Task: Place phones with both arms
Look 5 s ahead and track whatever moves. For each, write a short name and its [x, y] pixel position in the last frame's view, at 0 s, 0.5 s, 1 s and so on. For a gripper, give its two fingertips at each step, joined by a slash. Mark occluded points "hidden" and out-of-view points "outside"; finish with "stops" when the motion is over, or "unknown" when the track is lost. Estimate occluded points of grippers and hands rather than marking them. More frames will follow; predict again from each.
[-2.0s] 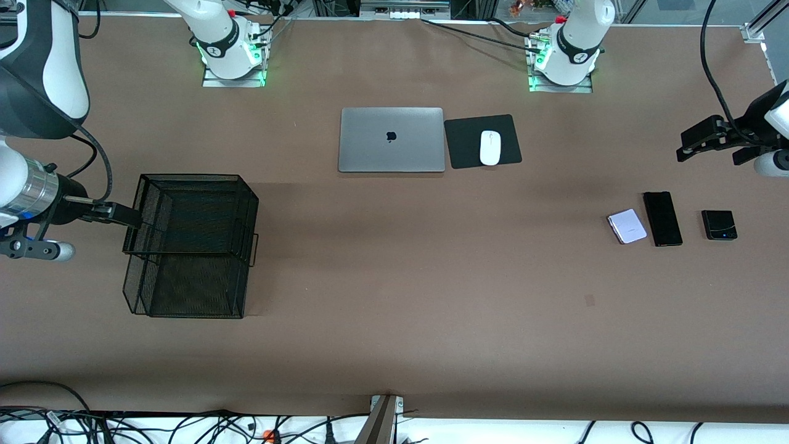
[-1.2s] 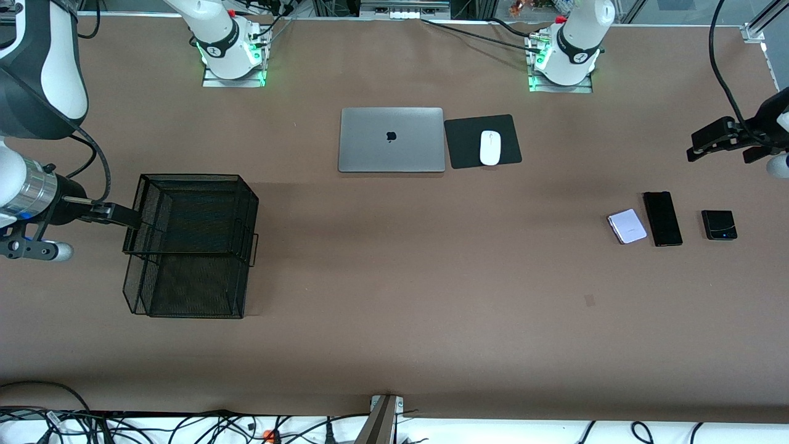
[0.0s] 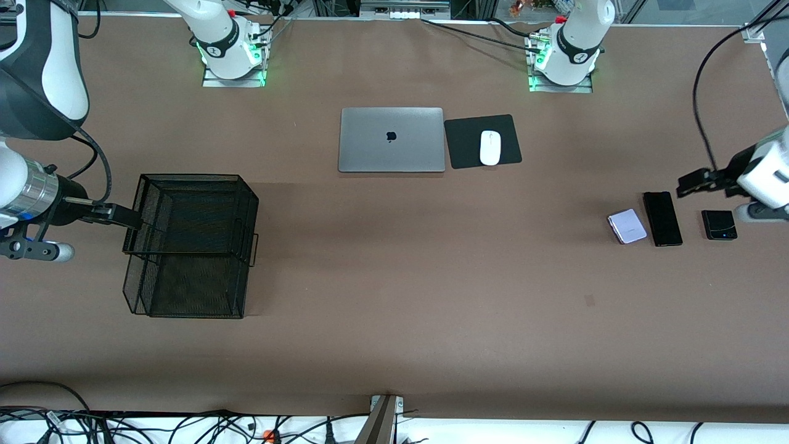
lavender folded flip phone: [626, 226] [626, 226] [626, 226] [626, 226] [626, 226] [626, 226] [627, 228] [598, 238] [562, 250] [492, 250] hidden
robot's left gripper: [679, 194]/[724, 193] [662, 218]/[700, 215] [634, 221]/[668, 218] [620, 229]/[649, 223] [615, 233]/[644, 226] [613, 233]/[640, 227] [616, 236]/[639, 228] [618, 248]/[642, 240] [567, 257]/[596, 254] [466, 252]/[495, 249] [398, 231]/[427, 231]

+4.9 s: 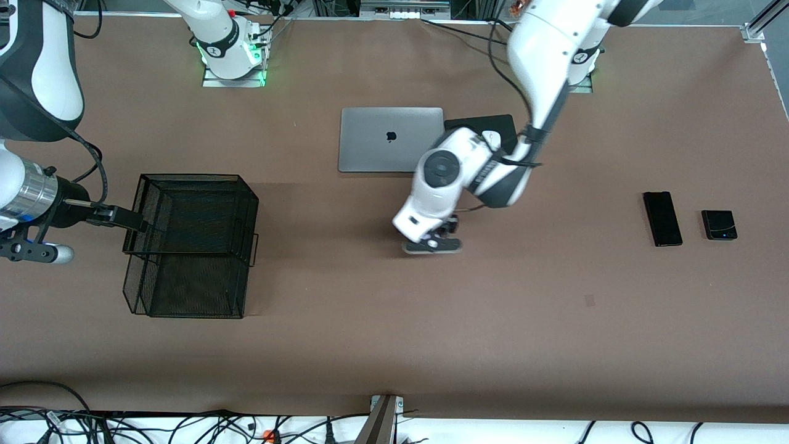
robot's left gripper: [407, 234]/[436, 234] [376, 230]/[403, 232] [370, 238]/[398, 239] [371, 240]/[402, 239] [439, 242]/[474, 243] [557, 240]/[595, 248] [664, 246]/[705, 250] [683, 234]/[721, 235] [658, 226]/[691, 226] [656, 223]/[687, 220] [651, 223]/[681, 219]
robot's right gripper: [103, 222]/[144, 228] [103, 222]/[144, 228] [103, 222]/[144, 228] [104, 222]/[145, 228] [108, 222]/[149, 227] [201, 231]/[241, 236] [315, 226]/[353, 227] [364, 226]/[398, 223] [367, 232]/[398, 228] [372, 236]/[403, 230] [369, 239]/[400, 233]

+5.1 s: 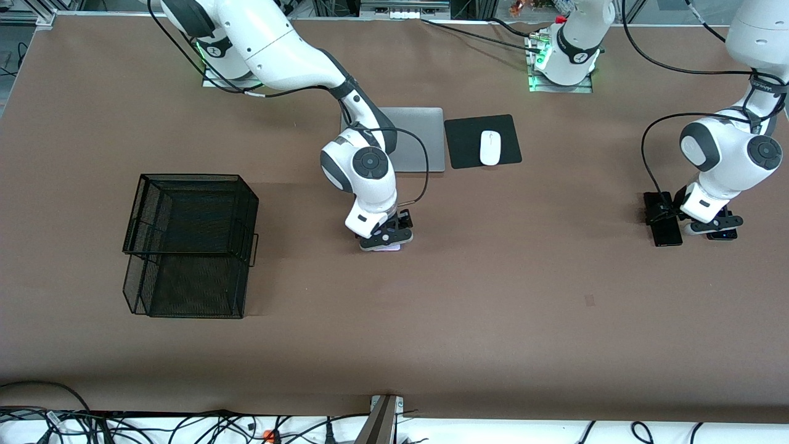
lavender folded flip phone: [386, 234] [385, 236] [341, 248] [233, 240] [147, 215] [157, 216] [172, 222] [174, 223] [174, 223] hidden hidden
long black smartphone: [662, 218] [662, 218] [664, 219] [664, 224] [644, 236] [580, 250] [488, 247] [428, 240] [391, 243] stops
robot's left gripper: [649, 222]/[679, 218] [648, 222]/[678, 217] [651, 224]/[675, 218] [647, 226]/[671, 221] [646, 242]/[671, 236] [567, 253]/[594, 251] [473, 248]/[500, 246] [413, 236]/[440, 233] [373, 243]/[399, 240] [367, 238]/[393, 237] [391, 238]/[424, 237]
robot's right gripper: [369, 239]/[400, 233] [370, 240]/[399, 234] [354, 249]/[382, 245] [182, 242]/[221, 242] [126, 208]/[163, 211] [139, 213]/[173, 215] [156, 221]/[187, 221] [155, 223]/[188, 223] [139, 229]/[177, 228] [147, 232]/[185, 233] [195, 233]/[232, 233]

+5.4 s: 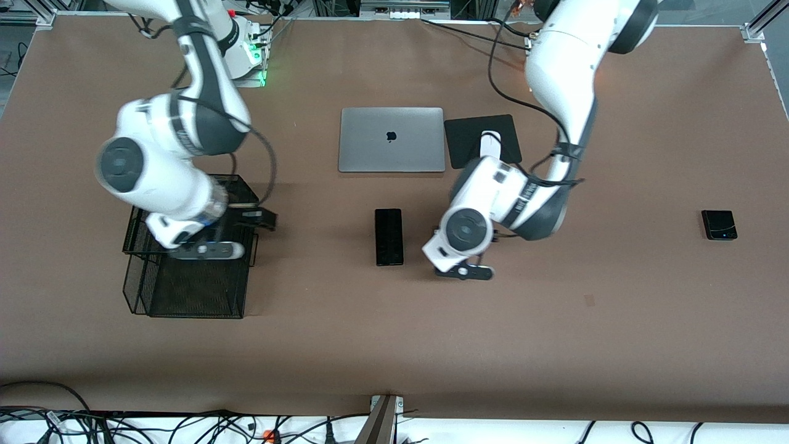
long black smartphone: [388, 237] [388, 237] [388, 237] [388, 237] [388, 237] [389, 237] [389, 237] [374, 242] [306, 247] [261, 230] [215, 213]
black folded flip phone: [719, 224] [719, 224] [719, 224] [719, 224] [719, 224] [719, 224] [719, 224] [719, 224] [719, 225] [718, 233] [717, 241]
robot's left gripper: [447, 233]/[482, 236] [547, 234]/[583, 243] [644, 246]/[681, 254] [713, 235]/[751, 241] [712, 221]/[748, 223] [711, 220]/[744, 219] [705, 225]/[737, 223] [702, 227]/[734, 226] [704, 230]/[733, 228] [708, 231]/[734, 229] [702, 242]/[728, 240]
robot's right gripper: [234, 228]/[271, 228] [330, 240]/[366, 242] [372, 249]/[404, 248] [375, 246]/[407, 245] [374, 243]/[406, 240] [374, 241]/[405, 238] [376, 241]/[402, 237] [364, 247]/[390, 244] [281, 248]/[314, 247] [175, 232]/[211, 233] [181, 209]/[211, 211]

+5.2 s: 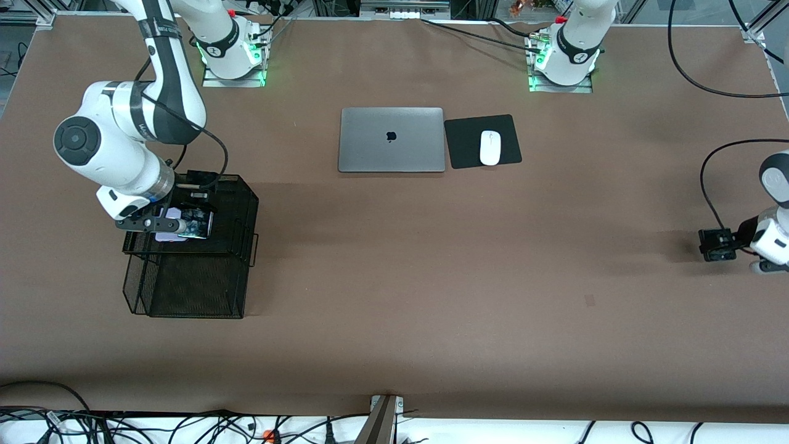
long black smartphone: [196, 206] [202, 214] [207, 218] [208, 219] [210, 219] [211, 220] [211, 220] hidden [211, 220] stops
black folded flip phone: [716, 244] [632, 268] [525, 261] hidden hidden hidden [392, 241] stops
robot's left gripper: [702, 251]/[729, 248] [619, 273]/[647, 271] [510, 268]/[537, 262] [436, 247]/[464, 243] [385, 241]/[413, 241] [378, 242]/[405, 242] [376, 245]/[408, 243] [422, 246]/[457, 241] [550, 247]/[593, 244] [692, 217]/[746, 216] [690, 158]/[747, 159]
robot's right gripper: [185, 208]/[214, 210] [191, 216]/[220, 217] [193, 222]/[222, 224] [193, 224]/[223, 227] [188, 228]/[223, 230] [187, 225]/[224, 227] [217, 235]/[254, 237] [235, 235]/[274, 239] [321, 242]/[358, 250] [368, 248]/[402, 250] [365, 252]/[397, 251]

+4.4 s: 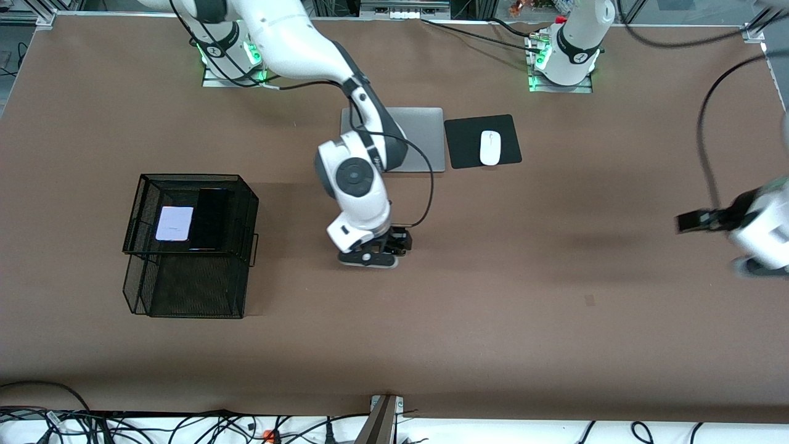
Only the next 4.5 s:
black folded flip phone: [392, 241] [392, 241] [392, 241] [392, 241] [392, 241] [392, 241] [392, 241] [366, 247] [262, 275] [201, 277]
robot's left gripper: [678, 228]/[730, 227] [694, 167]/[751, 167] [669, 159]/[723, 161] [687, 172]/[739, 171] [663, 171]/[716, 173] [680, 171]/[734, 173] [687, 171]/[740, 173] [687, 171]/[741, 172] [693, 171]/[747, 171] [694, 170]/[748, 171]
robot's right gripper: [365, 248]/[398, 251] [365, 251]/[398, 251] [374, 249]/[406, 247] [373, 248]/[405, 247] [373, 248]/[405, 247] [374, 247]/[406, 245] [377, 248]/[404, 246] [364, 254]/[391, 254] [259, 279]/[292, 281] [178, 276]/[209, 279]

